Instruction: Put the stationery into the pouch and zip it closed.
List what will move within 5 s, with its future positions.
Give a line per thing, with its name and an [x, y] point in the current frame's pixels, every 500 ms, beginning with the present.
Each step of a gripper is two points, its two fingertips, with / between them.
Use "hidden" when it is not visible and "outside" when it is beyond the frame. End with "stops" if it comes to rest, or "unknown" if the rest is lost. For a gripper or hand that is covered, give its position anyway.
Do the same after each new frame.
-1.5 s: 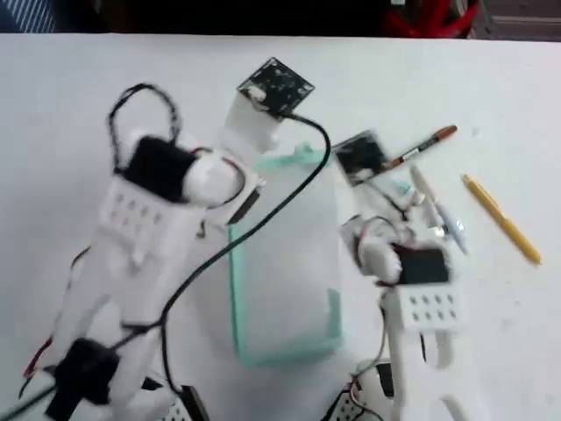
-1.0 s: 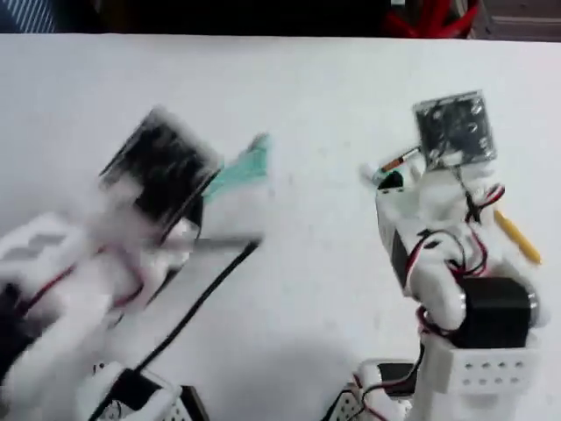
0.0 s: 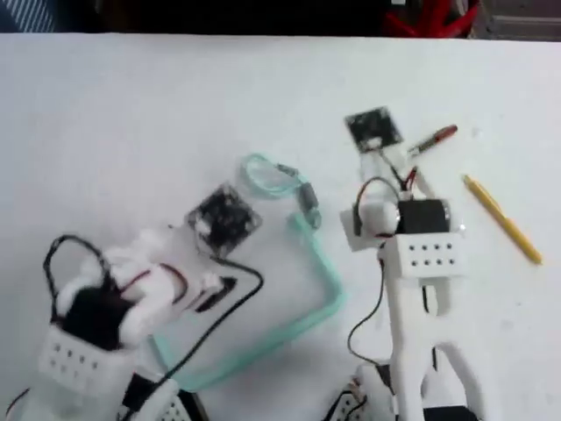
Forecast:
translucent pouch with teal zipper: [241, 298] [241, 298] [241, 298] [241, 296] [290, 210] [301, 151] [280, 151] [263, 163] [257, 170] [258, 172] [249, 179]
left gripper: [219, 256]/[236, 280] [182, 237]/[222, 260] [145, 218]/[208, 241] [135, 211]/[197, 215] [192, 206]/[255, 238] [204, 206]/[269, 237] [214, 220]/[282, 262] [208, 218]/[280, 263] [208, 211]/[273, 245] [206, 209]/[266, 236] [199, 209]/[260, 235]
right gripper: [368, 215]/[381, 211] [333, 203]/[350, 198] [298, 191]/[318, 185] [305, 175]/[316, 172] [300, 74]/[315, 70] [291, 26]/[312, 24] [282, 10]/[306, 8] [267, 12]/[293, 12] [252, 29]/[279, 28] [243, 40]/[270, 39] [240, 43]/[267, 42]

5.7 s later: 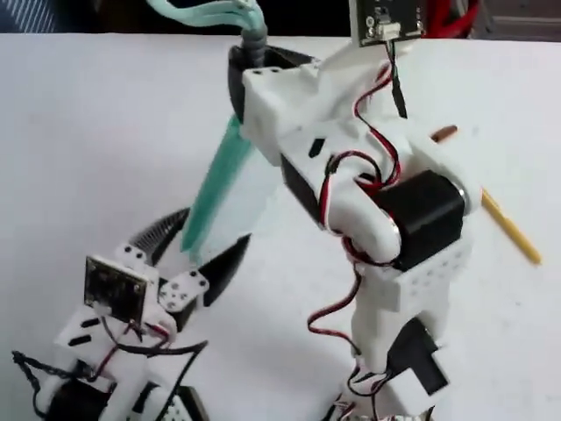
translucent pouch with teal zipper: [237, 189] [247, 193] [245, 200] [240, 198] [230, 194] [219, 203] [208, 213] [212, 204] [221, 193] [226, 191] [227, 194]
left gripper: [190, 209]/[252, 233] [193, 197]/[223, 200] [198, 192]/[224, 194] [198, 199]/[223, 199] [195, 209]/[218, 207] [195, 210]/[217, 209] [195, 210]/[216, 209] [195, 211]/[217, 209] [195, 211]/[217, 210] [196, 211]/[219, 209] [196, 210]/[235, 216]
right gripper: [235, 47]/[262, 46] [293, 67]/[312, 65] [315, 82]/[331, 79] [309, 86]/[324, 82] [297, 90]/[312, 85] [229, 116]/[244, 108] [182, 152]/[196, 142] [191, 160]/[204, 149] [214, 141]/[230, 130] [235, 143]/[252, 132] [234, 159]/[255, 143]

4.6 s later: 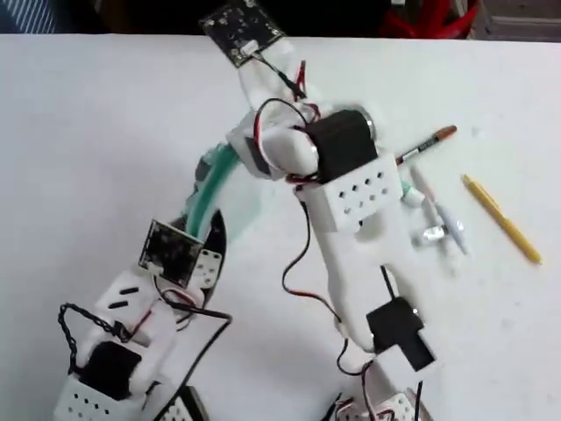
translucent pouch with teal zipper: [227, 191] [228, 195] [228, 196] [226, 196] [224, 197] [223, 193] [223, 189] [224, 188] [238, 189] [233, 186] [233, 186]
left gripper: [196, 210]/[219, 209] [196, 210]/[239, 218] [197, 209]/[242, 219] [199, 207]/[233, 217] [198, 206]/[234, 220] [194, 205]/[223, 212] [191, 204]/[215, 205] [191, 204]/[215, 205] [205, 208]/[231, 204] [202, 208]/[226, 203] [202, 208]/[226, 203]
right gripper: [238, 145]/[256, 133] [233, 163]/[255, 146] [228, 178]/[259, 143] [220, 189]/[266, 130] [216, 194]/[259, 138] [222, 185]/[249, 149] [237, 170]/[250, 156] [294, 140]/[309, 128] [412, 140]/[438, 132] [412, 145]/[443, 136] [415, 139]/[433, 153]

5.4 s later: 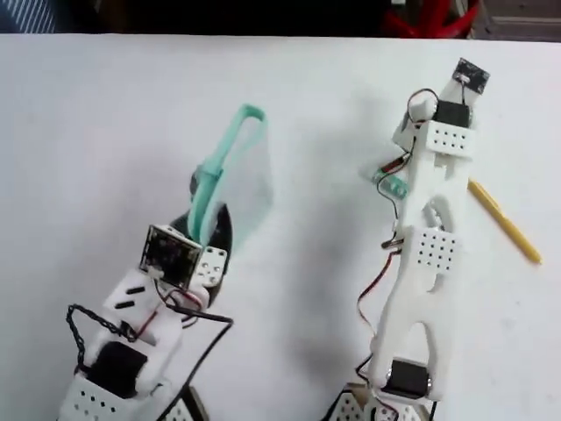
black marker with brown cap: [418, 150] [419, 107] [419, 65] [366, 54] [299, 51] [232, 49] [240, 48] [234, 89] [209, 156] [205, 173] [208, 177]
left gripper: [202, 208]/[226, 203] [202, 208]/[226, 203] [202, 208]/[226, 203] [202, 208]/[226, 203] [202, 208]/[226, 203] [202, 208]/[226, 203] [202, 208]/[227, 203] [200, 207]/[224, 203] [195, 206]/[219, 201] [193, 206]/[219, 205] [190, 207]/[220, 209]
right gripper: [419, 142]/[428, 153] [416, 99]/[426, 108] [413, 57]/[425, 63] [360, 53]/[372, 56] [295, 59]/[306, 58] [230, 65]/[241, 59] [238, 68]/[248, 62] [247, 99]/[273, 82] [245, 148]/[298, 115] [234, 167]/[290, 126] [220, 177]/[273, 132]

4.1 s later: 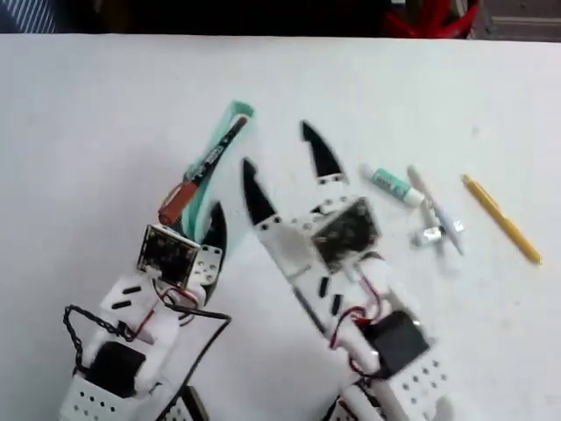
black marker with brown cap: [203, 169] [206, 174] [208, 178] [210, 182] [209, 180] hidden hidden hidden hidden hidden hidden
green and white glue stick: [394, 185] [394, 185] [394, 185] [394, 185] [394, 185] [394, 185] [394, 185] [394, 185] [394, 185] [385, 179] [350, 132]
left gripper: [195, 205]/[218, 201] [192, 206]/[219, 206] [189, 207]/[220, 210] [187, 208]/[221, 215] [184, 207]/[231, 212] [185, 207]/[234, 210] [186, 206]/[237, 209] [184, 207]/[226, 205] [181, 209]/[215, 202] [183, 209]/[217, 202] [187, 207]/[231, 206]
right gripper: [245, 158]/[303, 121] [231, 169]/[287, 127] [218, 180]/[270, 133] [204, 190]/[253, 139] [224, 185]/[274, 142] [251, 153]/[305, 117] [277, 121]/[336, 91] [330, 155]/[371, 132] [384, 189]/[406, 174] [381, 188]/[397, 177] [352, 148]/[366, 138]

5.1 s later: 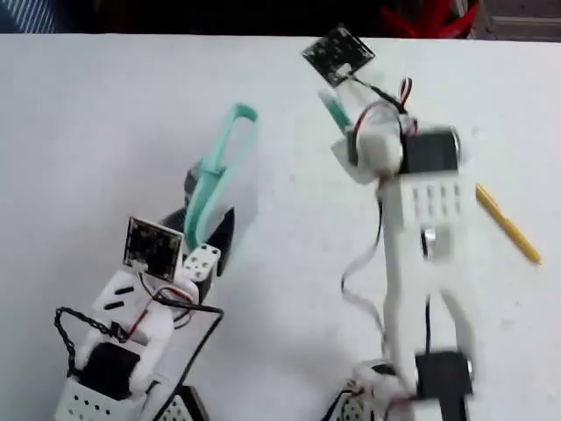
green and white glue stick: [342, 120] [294, 110] [245, 100] [209, 93] [220, 95] [231, 97] [236, 98] [238, 98] [238, 103] [233, 119] [225, 146]
left gripper: [188, 207]/[234, 207] [187, 207]/[238, 208] [186, 208]/[242, 210] [185, 208]/[244, 210] [187, 209]/[236, 208] [188, 209]/[228, 206] [188, 210]/[226, 205] [188, 210]/[226, 205] [188, 210]/[226, 205] [188, 209]/[232, 208] [191, 208]/[245, 213]
right gripper: [345, 138]/[359, 128] [292, 127]/[311, 117] [240, 117]/[263, 107] [200, 111]/[227, 99] [211, 123]/[241, 105] [221, 135]/[256, 111] [234, 100]/[265, 80] [249, 35]/[272, 24] [241, 33]/[258, 28] [227, 52]/[240, 48] [209, 78]/[221, 72]

